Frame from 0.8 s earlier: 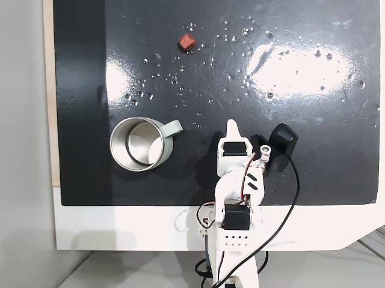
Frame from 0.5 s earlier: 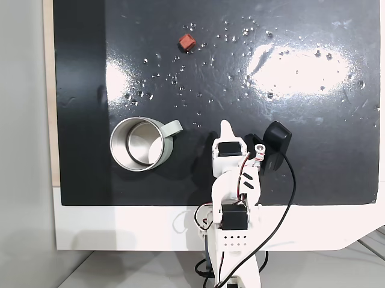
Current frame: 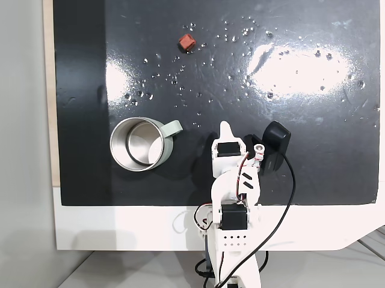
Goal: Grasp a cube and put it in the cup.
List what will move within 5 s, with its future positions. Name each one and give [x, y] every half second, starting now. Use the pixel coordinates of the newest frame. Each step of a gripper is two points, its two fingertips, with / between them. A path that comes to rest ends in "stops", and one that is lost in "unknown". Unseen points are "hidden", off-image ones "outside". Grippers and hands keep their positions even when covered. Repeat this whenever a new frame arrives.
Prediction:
white robot gripper: [224, 122]/[224, 125] [235, 96]/[235, 100] [232, 73]/[232, 78] [215, 54]/[216, 62] [203, 42]/[205, 55] [196, 34]/[199, 52] [191, 29]/[194, 51] [188, 29]/[192, 51] [186, 29]/[190, 52] [184, 32]/[189, 50] [186, 37]/[189, 49]

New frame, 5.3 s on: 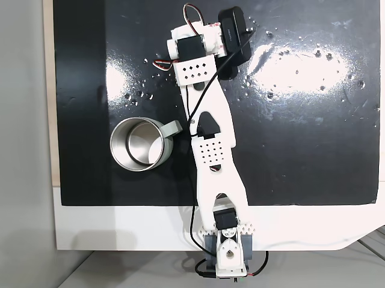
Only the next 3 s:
white robot gripper: [186, 38]/[189, 49] [178, 45]/[182, 57] [170, 52]/[174, 65] [158, 83]/[164, 94] [143, 128]/[152, 137] [132, 142]/[143, 150] [128, 138]/[143, 150]

